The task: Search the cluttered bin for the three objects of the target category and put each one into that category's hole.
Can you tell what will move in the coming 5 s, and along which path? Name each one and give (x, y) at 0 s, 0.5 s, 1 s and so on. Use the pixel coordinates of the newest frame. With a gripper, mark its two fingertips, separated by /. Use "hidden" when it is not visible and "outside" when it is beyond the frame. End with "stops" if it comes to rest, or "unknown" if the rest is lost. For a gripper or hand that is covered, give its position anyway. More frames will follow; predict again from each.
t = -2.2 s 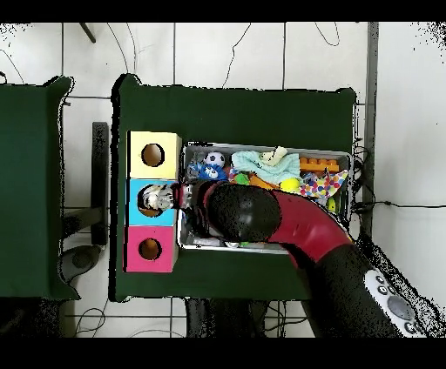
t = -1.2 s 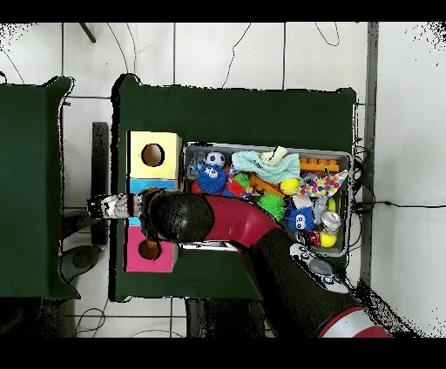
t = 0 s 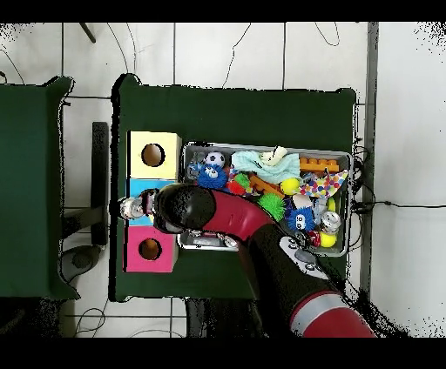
crushed silver can: (133, 208) (132, 208) (132, 210) (134, 213) (136, 220) (139, 224) (138, 227) (126, 236) (122, 241) (127, 239) (125, 238)
yellow toy duck: hidden hidden hidden hidden (157, 224) (160, 228) (158, 232) (148, 243) (145, 247) stops
gripper: (158, 202)/(159, 202) (159, 203)/(160, 203) (159, 204)/(160, 204) (159, 207)/(160, 207) (163, 214)/(164, 214) (167, 218)/(168, 218) (165, 221)/(166, 221) (155, 231)/(156, 231) (152, 237)/(153, 237) (158, 236)/(159, 237) (153, 236)/(154, 237)

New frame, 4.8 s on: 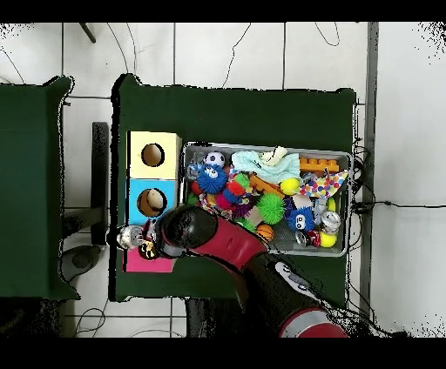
crushed silver can: (128, 237) (123, 240) (121, 238) (121, 237) (121, 235) (122, 234) (122, 234) (122, 235) (130, 243) (137, 244) (129, 242)
gripper: (156, 235)/(157, 236) (150, 237)/(151, 237) (149, 238)/(150, 238) (149, 239)/(150, 239) (149, 239)/(151, 239) (150, 239)/(151, 239) (150, 239)/(151, 239) (151, 239)/(152, 239) (157, 243)/(158, 243) (157, 249)/(159, 249) (151, 248)/(159, 249)

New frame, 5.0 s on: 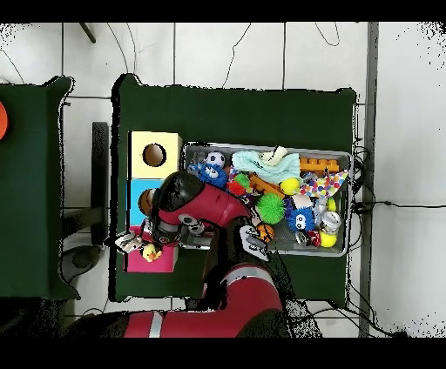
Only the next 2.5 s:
gripper: (151, 248)/(159, 249) (151, 247)/(160, 250) (151, 248)/(160, 250) (152, 247)/(162, 249) (156, 244)/(167, 245) (176, 244)/(190, 247)

